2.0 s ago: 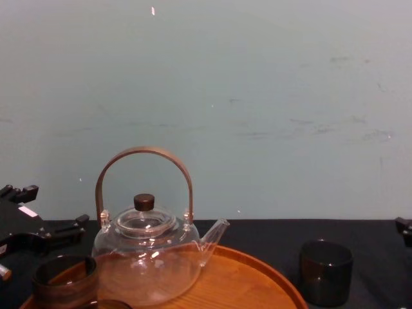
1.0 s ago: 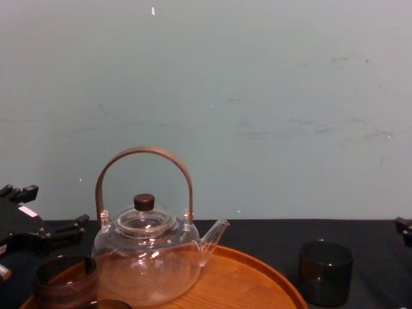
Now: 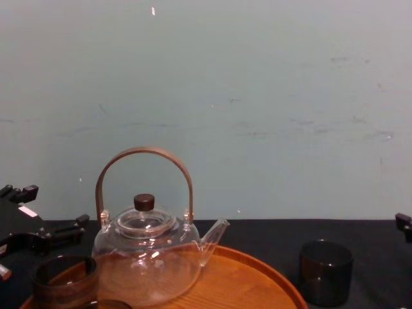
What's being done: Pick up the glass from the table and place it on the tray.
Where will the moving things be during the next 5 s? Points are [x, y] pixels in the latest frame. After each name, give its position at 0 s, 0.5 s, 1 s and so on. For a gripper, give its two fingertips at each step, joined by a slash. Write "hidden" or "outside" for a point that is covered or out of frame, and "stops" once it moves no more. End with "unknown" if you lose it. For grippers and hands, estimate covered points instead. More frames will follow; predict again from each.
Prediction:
right gripper: [398, 220]/[411, 200] [409, 220]/[411, 200] outside outside outside outside outside outside outside outside outside

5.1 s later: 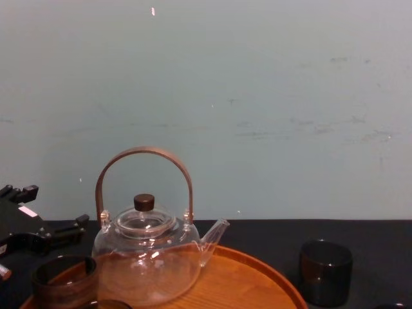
dark tinted glass: [394, 308] [394, 308] [381, 288] [328, 262] [270, 267] [240, 291] [231, 308] stops
right gripper: outside outside [364, 294]/[387, 256] [306, 270]/[332, 234] [248, 279]/[275, 239] [220, 297]/[244, 267] [212, 308]/[233, 295] [210, 308]/[231, 307] stops

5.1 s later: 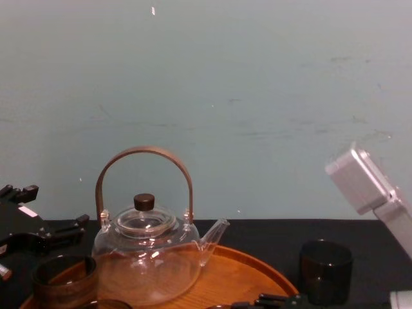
right gripper: [210, 308]/[233, 308] [230, 308]/[250, 308] [285, 308]/[306, 306] [348, 308]/[371, 266] [372, 282]/[405, 256] [362, 280]/[396, 257] [337, 280]/[373, 259] [323, 279]/[356, 260] [311, 276]/[341, 257] [300, 273]/[328, 254] [298, 273]/[323, 254]

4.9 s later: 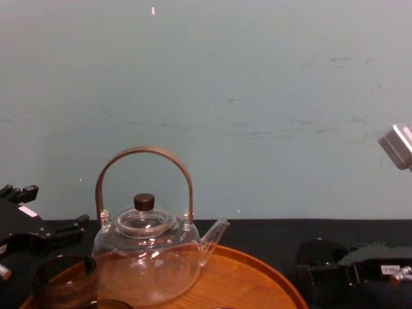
dark tinted glass: [323, 272] [323, 272] [316, 246] [310, 221] [289, 212] [245, 230] [243, 258] [246, 277] [248, 284] stops
right gripper: [297, 274]/[323, 254] [299, 272]/[323, 254] [295, 247]/[321, 228] [290, 221]/[319, 202] [270, 214]/[300, 193] [227, 234]/[256, 210] [223, 263]/[252, 238] [225, 281]/[255, 256] [227, 290]/[257, 264] [229, 297]/[260, 267] [238, 297]/[269, 266]

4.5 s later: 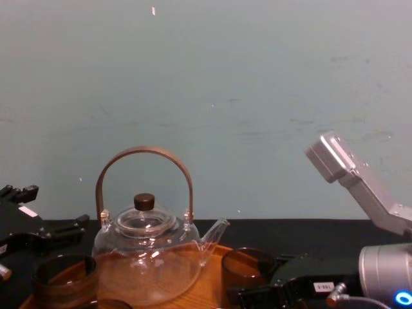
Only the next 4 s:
right gripper: [229, 297]/[260, 267] [238, 297]/[269, 266] [248, 297]/[277, 265] [276, 283]/[306, 253] [330, 249]/[364, 224] [370, 232]/[402, 211] [383, 233]/[411, 212] [383, 236]/[411, 215] [384, 239]/[411, 219]

